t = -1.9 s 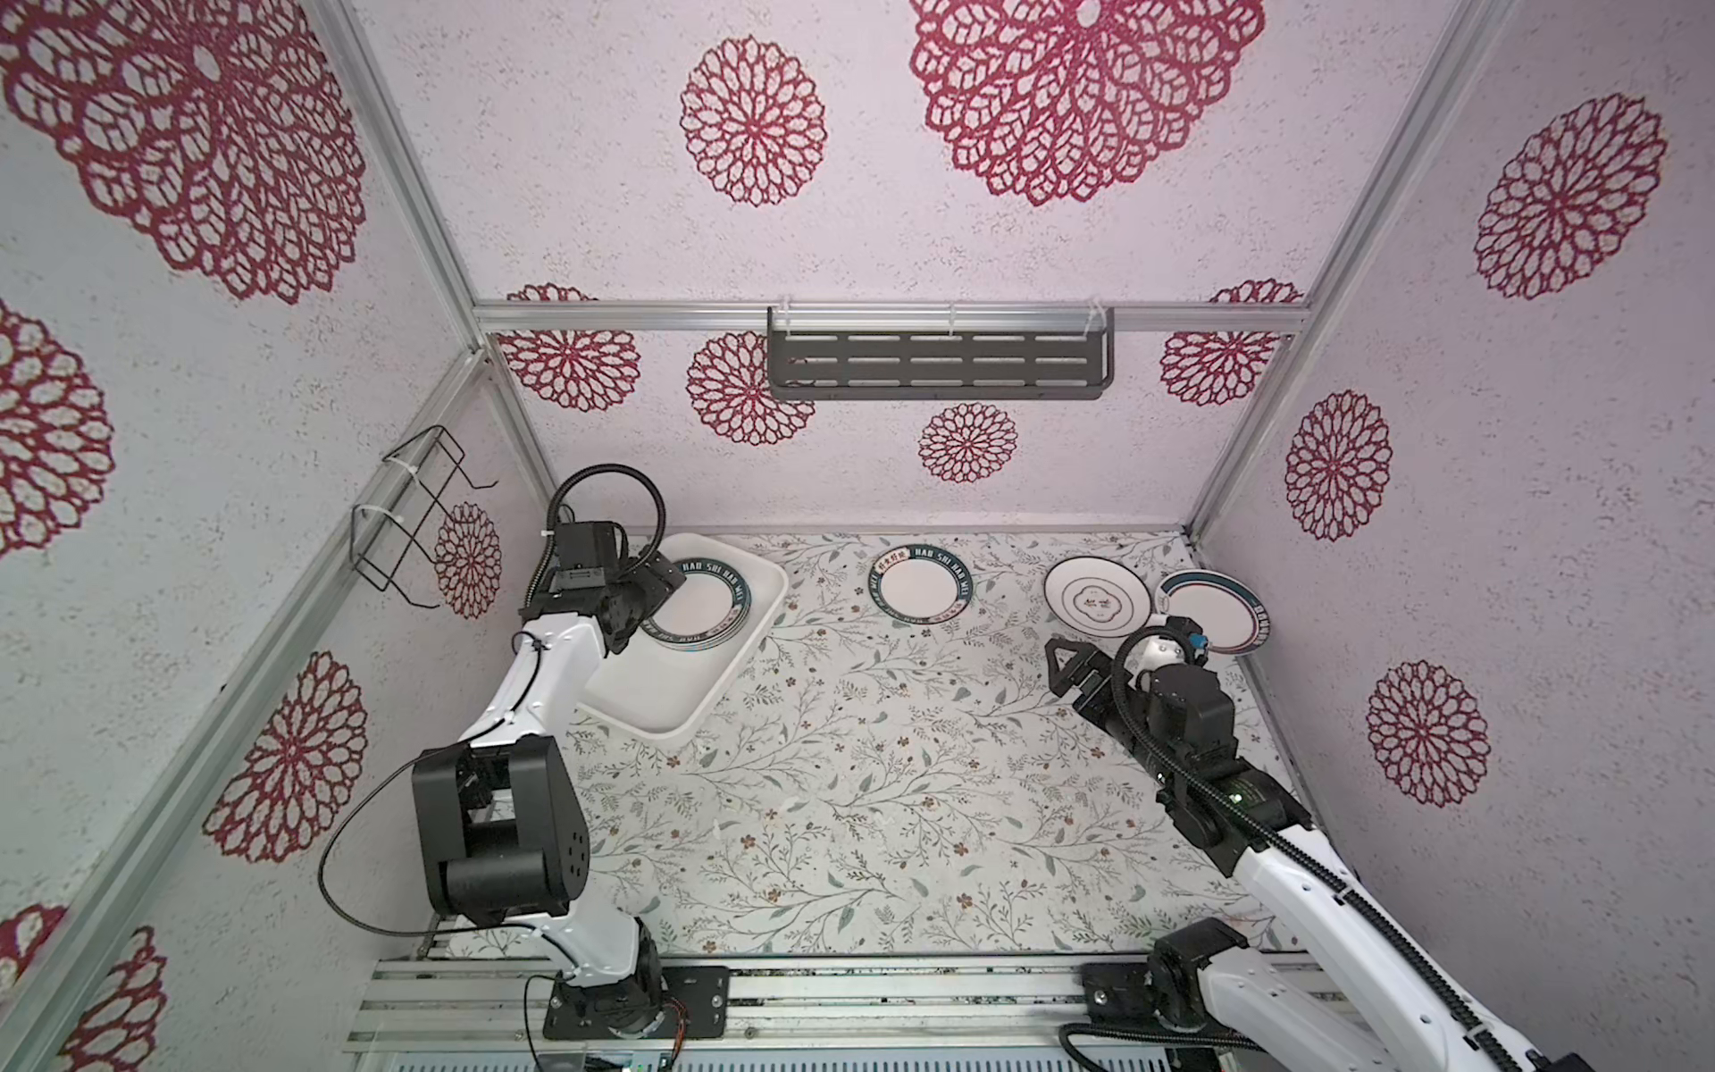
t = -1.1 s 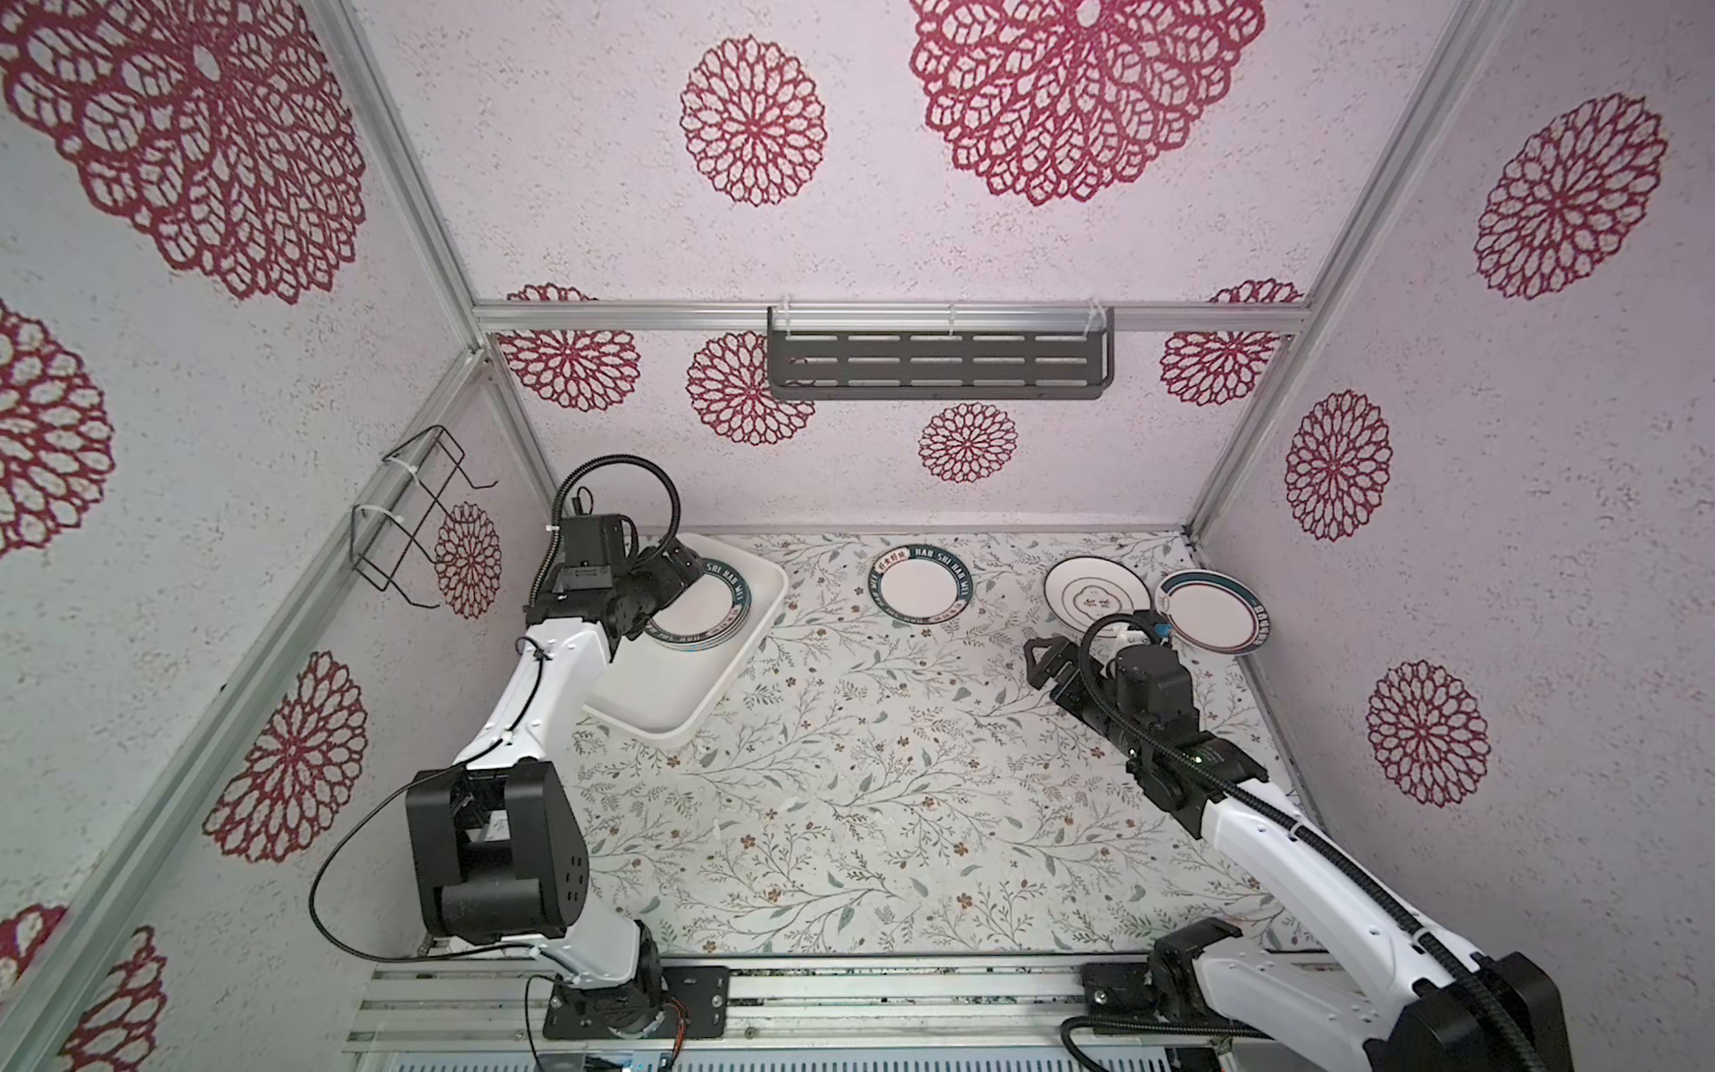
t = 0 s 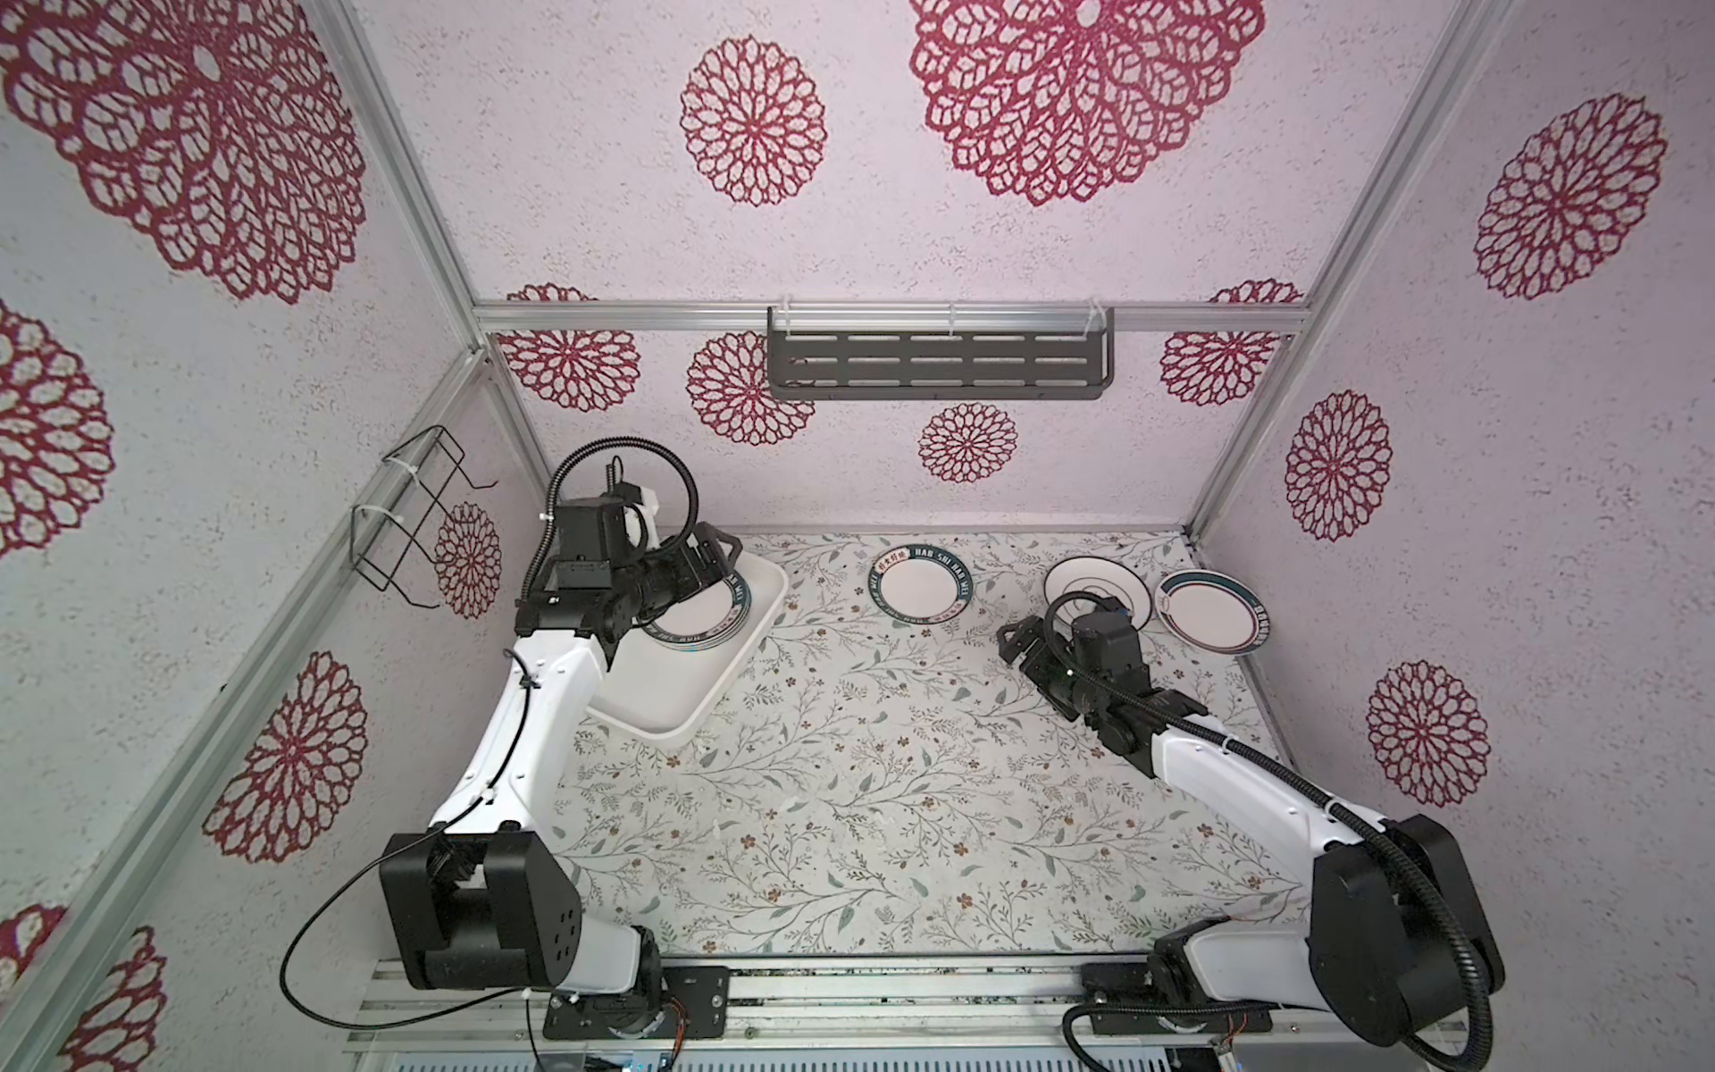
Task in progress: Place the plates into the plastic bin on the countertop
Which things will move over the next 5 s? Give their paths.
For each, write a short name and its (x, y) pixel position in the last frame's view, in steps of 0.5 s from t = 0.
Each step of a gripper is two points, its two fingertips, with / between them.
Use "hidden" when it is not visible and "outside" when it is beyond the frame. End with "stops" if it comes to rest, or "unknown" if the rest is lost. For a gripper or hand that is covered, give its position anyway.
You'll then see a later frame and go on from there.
plate with green and red rim: (1214, 611) (1214, 611) (1214, 611) (1214, 611) (1214, 611) (1213, 610) (1210, 606) (1208, 599) (1209, 599) (1193, 582) (1119, 544)
robot's left gripper: (692, 576)/(740, 545) (742, 602)/(787, 578) (785, 616)/(830, 600) (794, 618)/(837, 604) (791, 619)/(838, 612) (789, 619)/(836, 612) (786, 620)/(835, 612) (783, 621)/(832, 615) (782, 621)/(831, 614) (779, 618)/(830, 611) (767, 610)/(821, 603)
robot's right gripper: (1001, 631)/(1044, 673) (996, 629)/(1038, 673) (1021, 624)/(1062, 672) (1121, 625)/(1147, 685) (1171, 623)/(1182, 681) (1197, 619)/(1196, 663) (1207, 614)/(1201, 647) (1199, 634)/(1198, 640) (1201, 635)/(1200, 639) (1217, 619)/(1216, 623) (1119, 588)/(1119, 592)

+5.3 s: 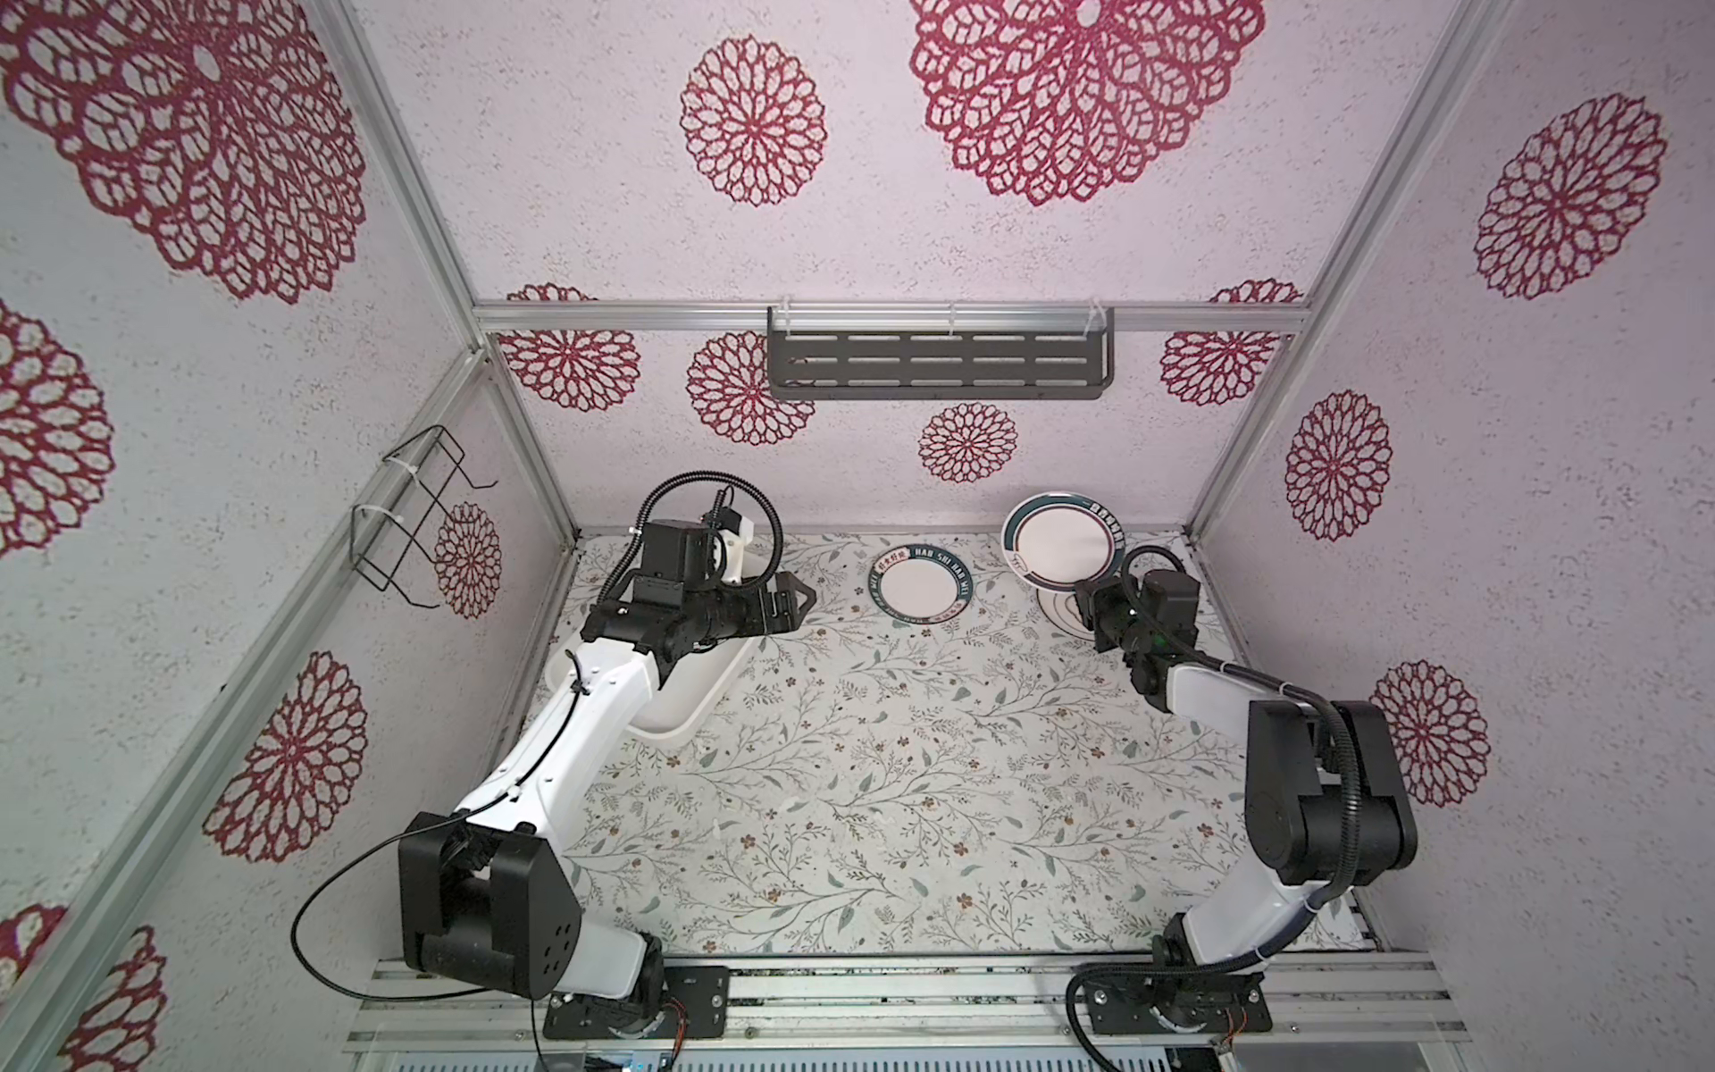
plate with green and red rim: (1064, 539) (977, 545) (880, 570) (831, 595) (825, 604) (822, 601) (819, 606) (808, 603) (757, 594) (709, 594) (690, 589)
robot's left gripper: (760, 605)/(815, 597) (735, 601)/(787, 584) (723, 605)/(774, 582) (743, 616)/(776, 597) (760, 611)/(774, 601) (771, 606)/(773, 604) (770, 612)/(772, 611) (761, 610)/(764, 608) (703, 604)/(705, 602) (675, 615)/(676, 612) (651, 610)/(653, 607)
robot's right gripper: (1077, 582)/(1078, 585) (1005, 591)/(1005, 594) (914, 598)/(916, 600) (876, 619)/(878, 621) (870, 627)/(872, 629) (869, 623)/(871, 625) (860, 607)/(883, 634) (896, 596)/(936, 621) (984, 603)/(1035, 631) (1016, 614)/(1066, 645) (1017, 615)/(1065, 646)

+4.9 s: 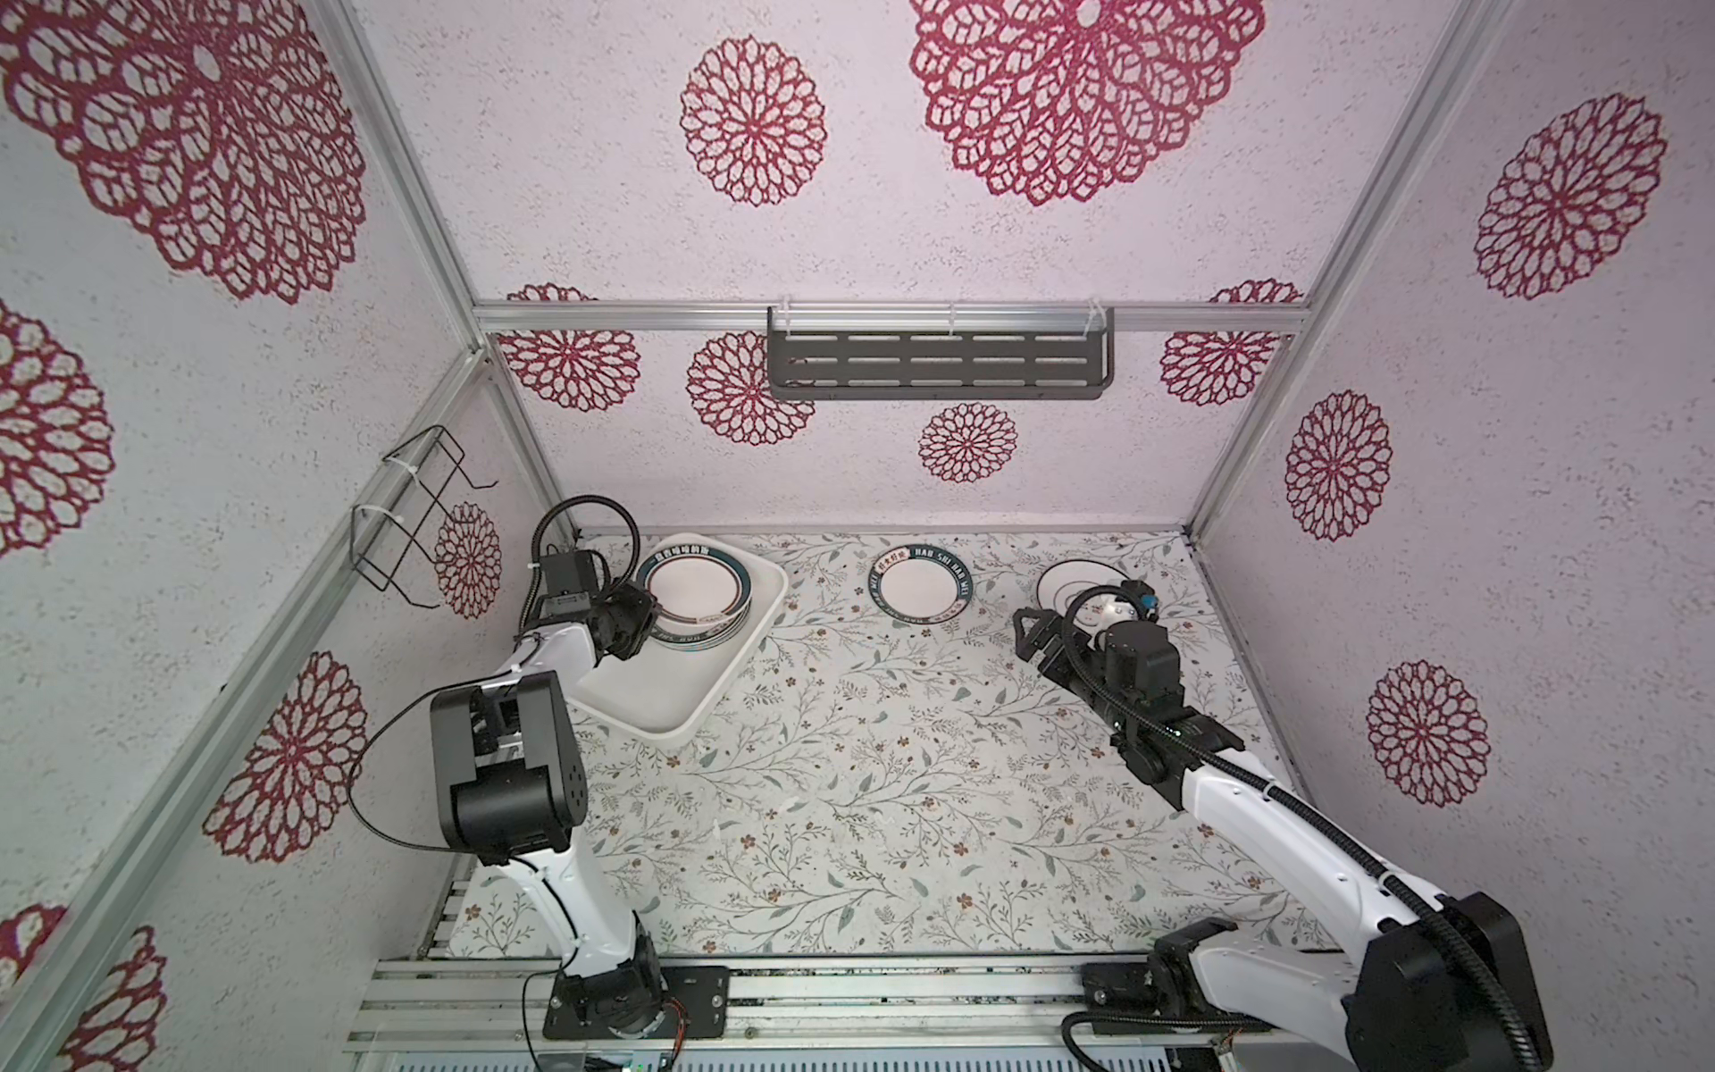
robot's left gripper: (656, 609)/(657, 606) (652, 618)/(653, 615) (646, 636)/(660, 603) (638, 645)/(665, 593) (625, 612)/(662, 563) (706, 569)/(759, 548) (785, 603)/(838, 603) (867, 665)/(921, 686) stops
robot's right gripper: (1017, 615)/(1066, 645) (1019, 615)/(1066, 647) (1028, 616)/(1075, 650) (1029, 618)/(1077, 652) (1027, 624)/(1076, 659) (1019, 618)/(1066, 658) (1024, 626)/(1071, 670) (1067, 636)/(1104, 687) (1105, 645)/(1123, 695) (1103, 624)/(1109, 653) (1106, 640)/(1106, 648)

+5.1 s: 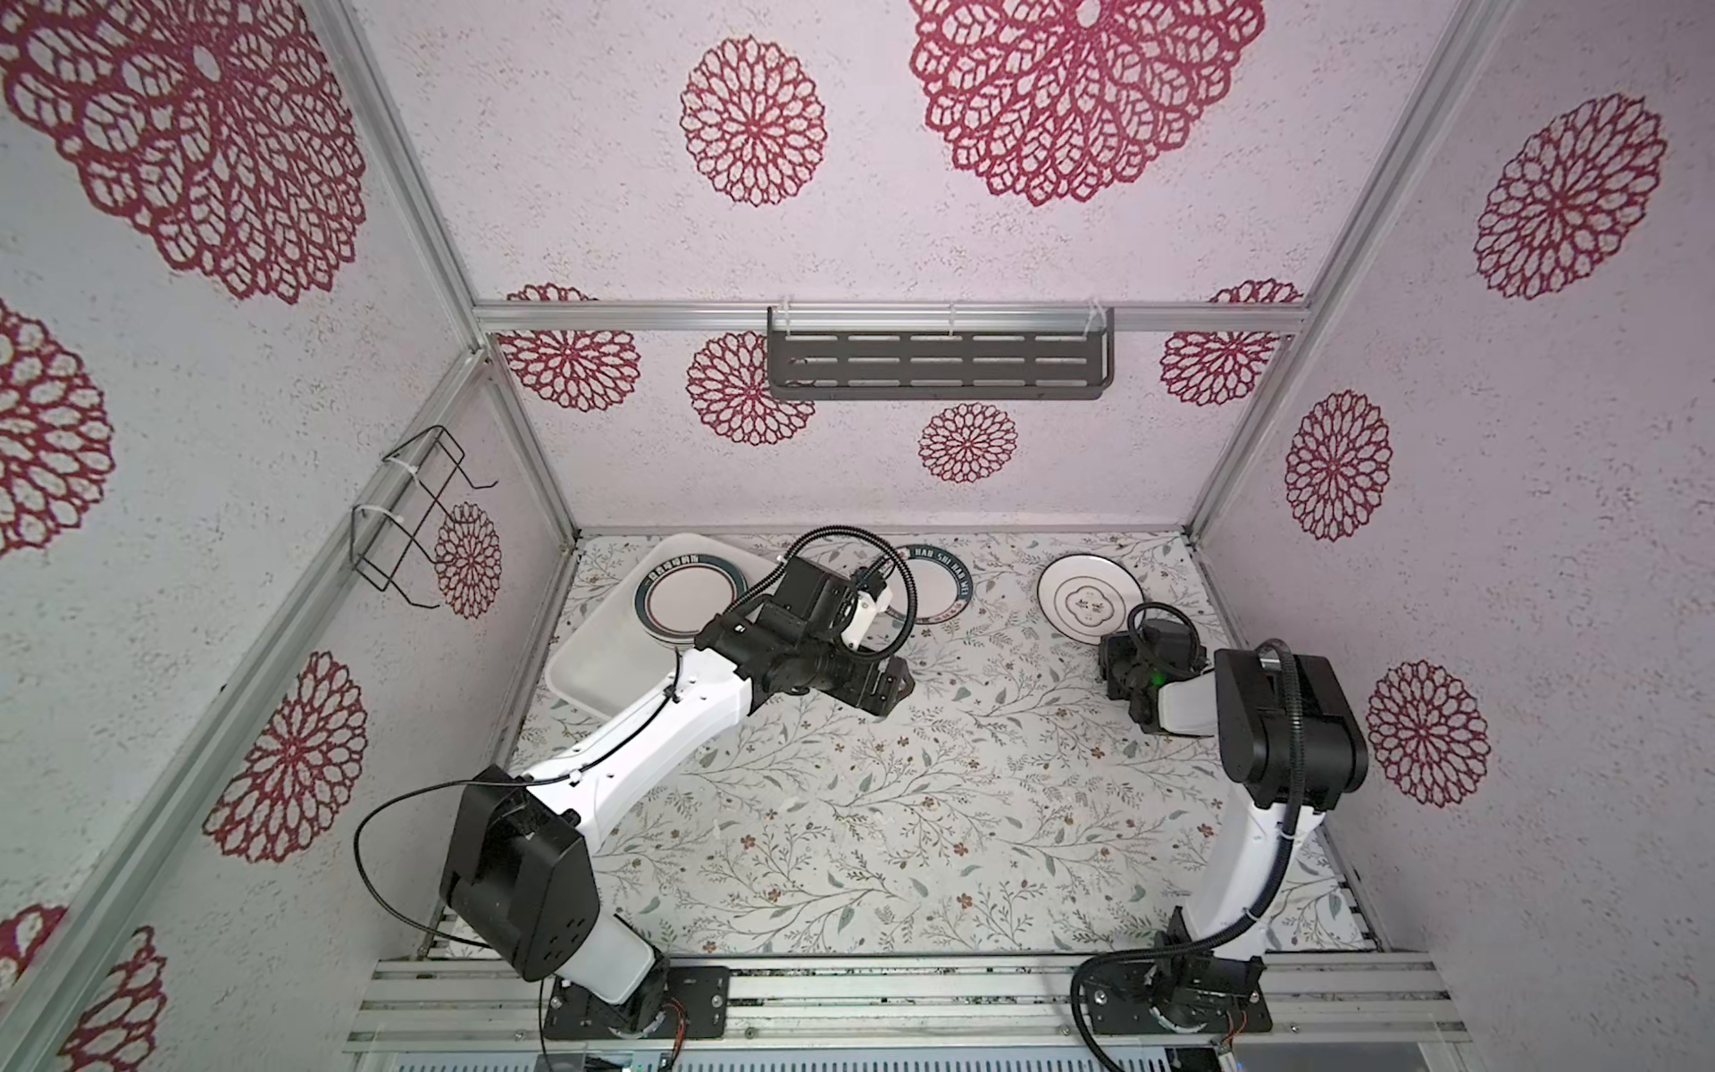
white plate with thin dark rings: (1091, 598) (1093, 595) (1083, 619) (1008, 603) (908, 600) (847, 606) (818, 606) (820, 606) (781, 608) (732, 611) (683, 614)
robot's left gripper: (856, 664)/(912, 688) (855, 664)/(912, 689) (856, 665)/(913, 689) (837, 655)/(896, 672) (784, 632)/(840, 622) (770, 626)/(808, 599) (779, 611)/(786, 604) (783, 604)/(785, 602) (773, 608)/(776, 605) (730, 603)/(732, 600) (655, 626)/(657, 622)
robot's right gripper: (1107, 641)/(1107, 648) (1109, 641)/(1109, 644) (1107, 658)/(1108, 661) (1049, 634)/(1050, 637) (964, 623)/(965, 625) (901, 622)/(902, 624) (873, 619)/(874, 621) (875, 623)/(876, 624) (865, 601)/(884, 626) (876, 594)/(908, 622) (887, 588)/(925, 615)

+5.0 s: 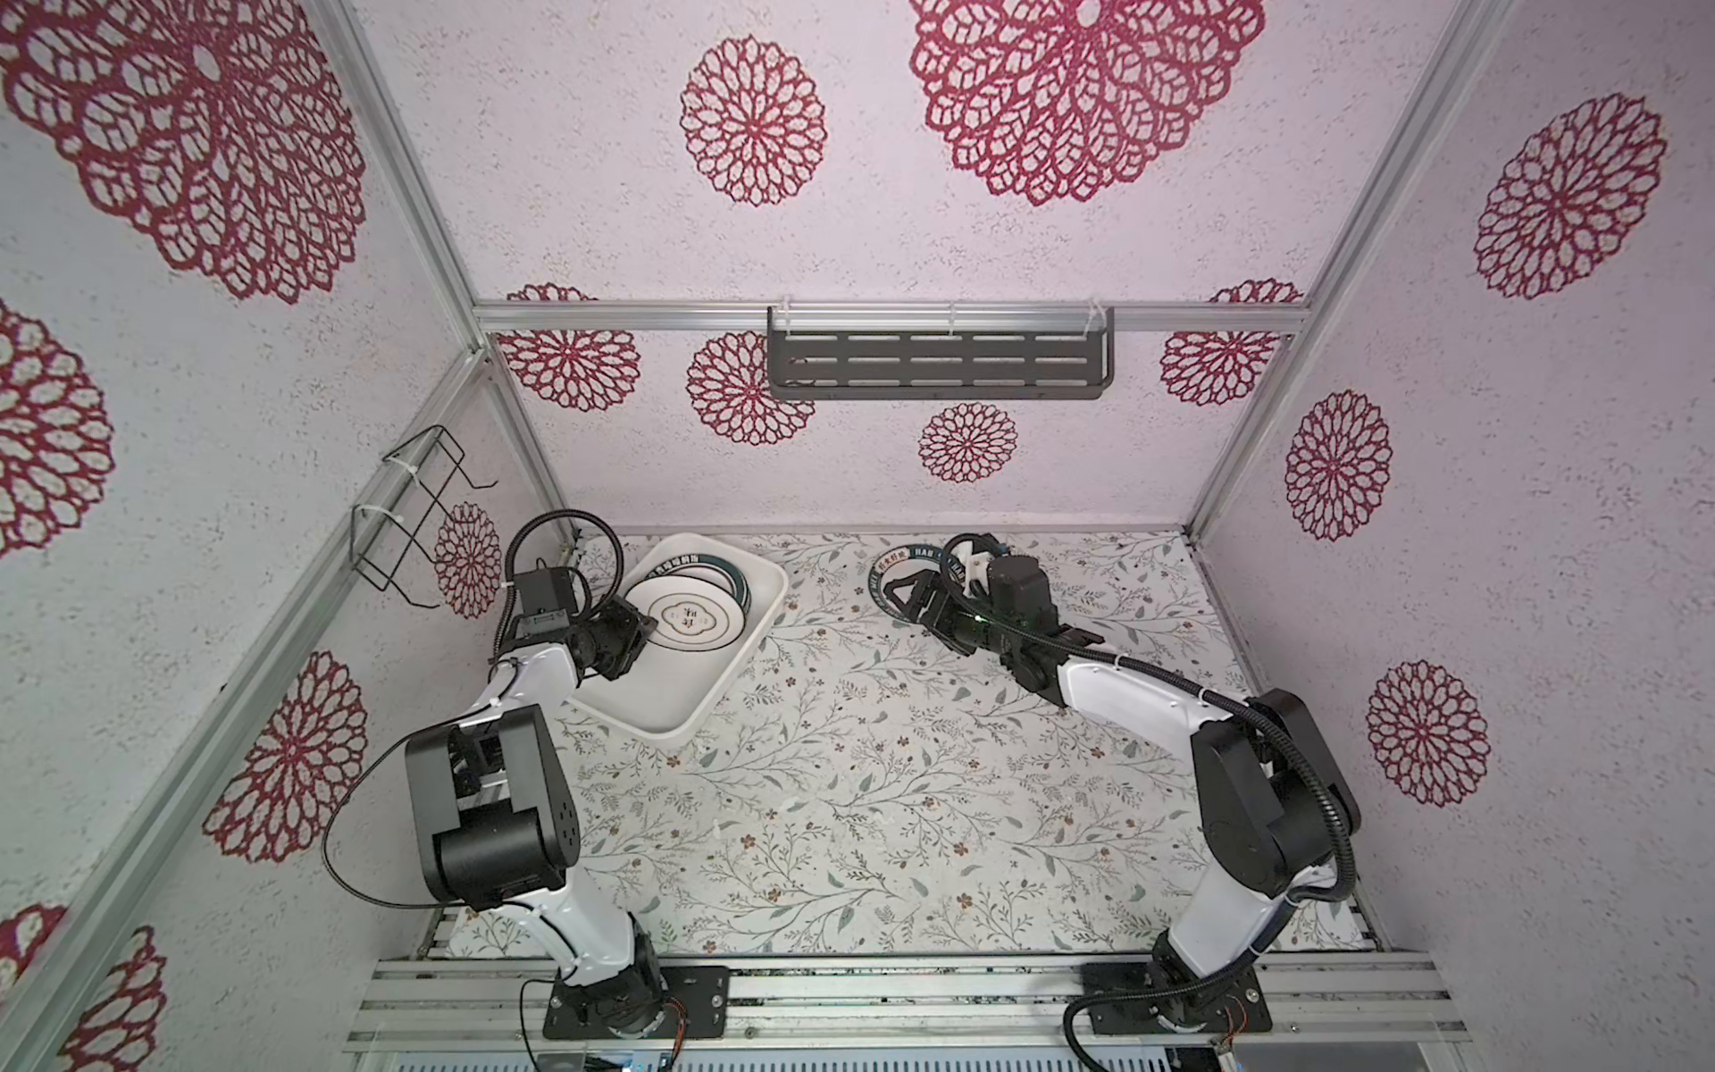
robot's left gripper: (655, 626)/(657, 622) (639, 622)/(641, 617) (642, 611)/(644, 606) (650, 627)/(660, 600) (633, 633)/(660, 587) (618, 637)/(657, 588) (696, 587)/(746, 560) (758, 595)/(808, 583) (777, 600)/(827, 591) stops
robot's right gripper: (887, 588)/(925, 615) (905, 601)/(942, 629) (930, 609)/(967, 640) (940, 609)/(976, 643) (943, 608)/(980, 642) (943, 604)/(980, 639) (936, 598)/(972, 635) (941, 598)/(966, 632) (944, 588)/(958, 614) (953, 605)/(956, 612) (953, 608)/(954, 611)

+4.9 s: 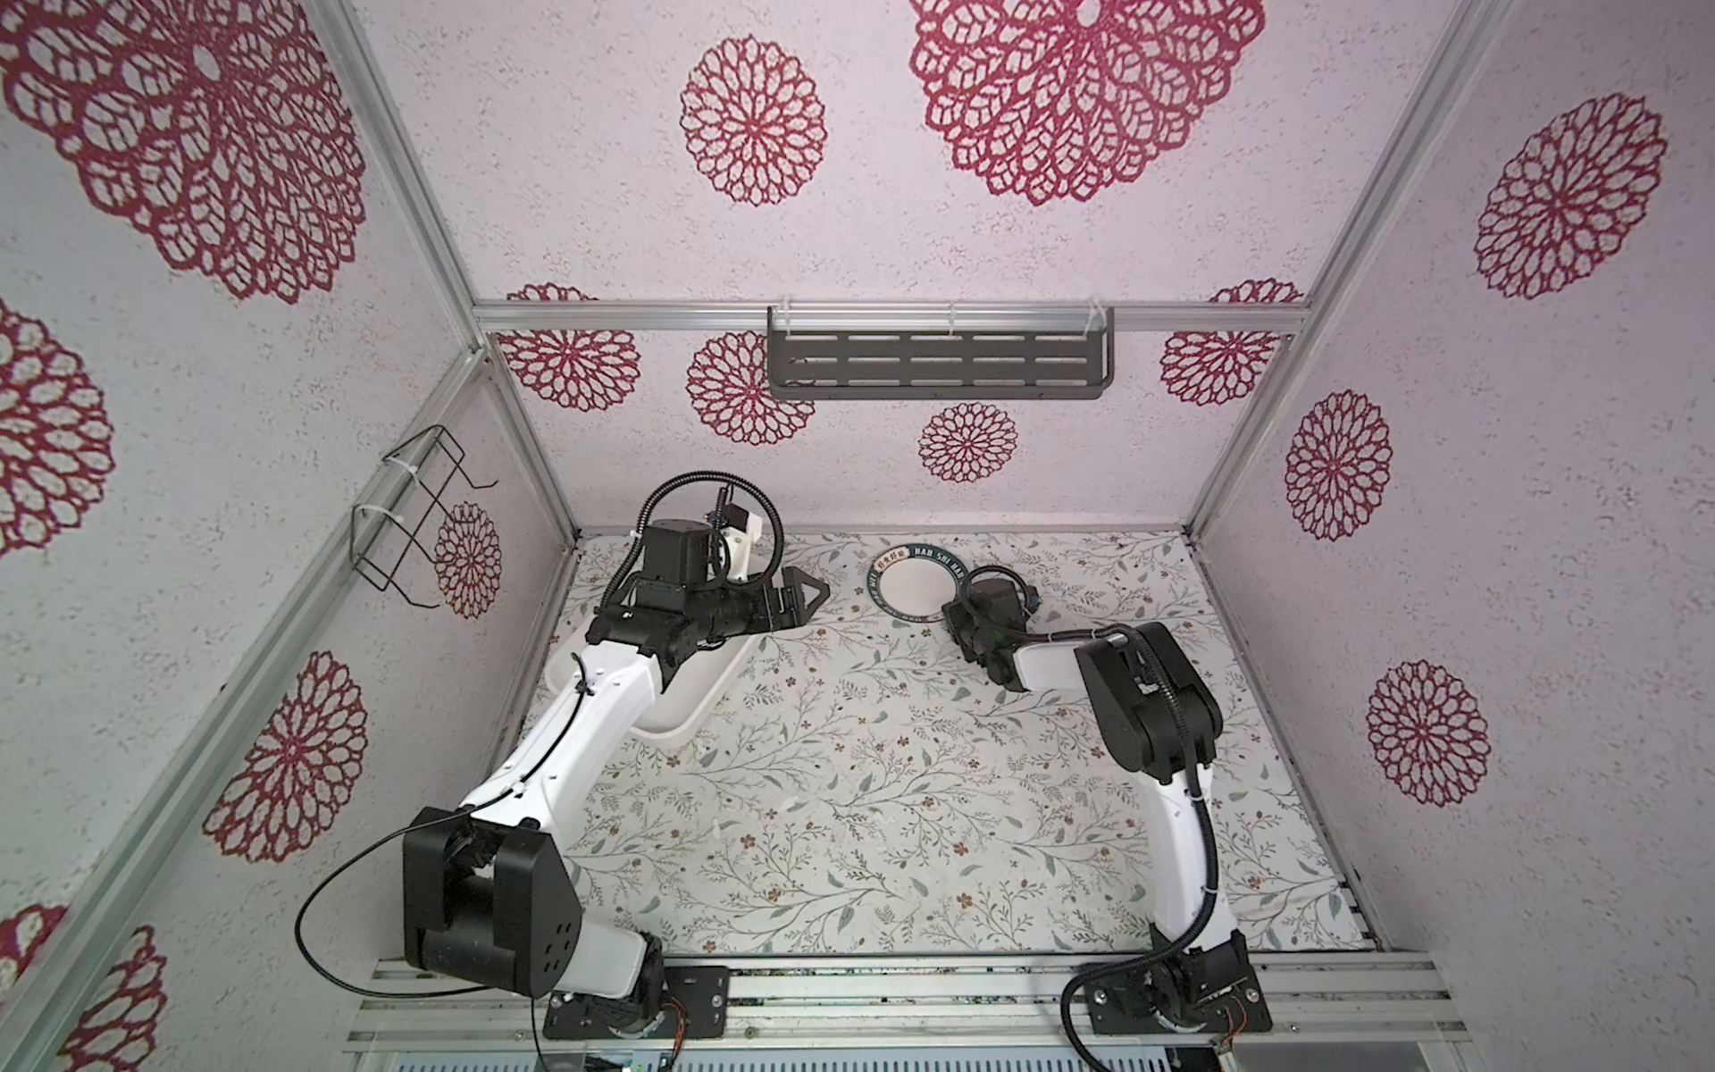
plate with lettered green rim: (916, 584) (919, 592) (922, 571) (890, 581) (858, 591) (837, 597) (832, 595) (831, 595) (829, 594) (818, 591) (801, 587)
robot's left gripper: (779, 601)/(829, 591) (766, 600)/(817, 587) (729, 606)/(778, 583) (746, 612)/(791, 588) (757, 617)/(798, 591) (770, 607)/(787, 596) (779, 598)/(781, 596) (779, 596)/(781, 595) (775, 595)/(777, 594) (772, 595)/(774, 593) (735, 592)/(737, 591)
robot's right gripper: (953, 607)/(954, 611) (959, 612)/(960, 614) (968, 588)/(970, 590) (970, 591)/(972, 593) (918, 585)/(920, 587) (890, 594)/(892, 595) (882, 598)/(884, 599) (871, 585)/(892, 604) (872, 583)/(905, 609) (880, 580)/(917, 606) (884, 580)/(923, 604)

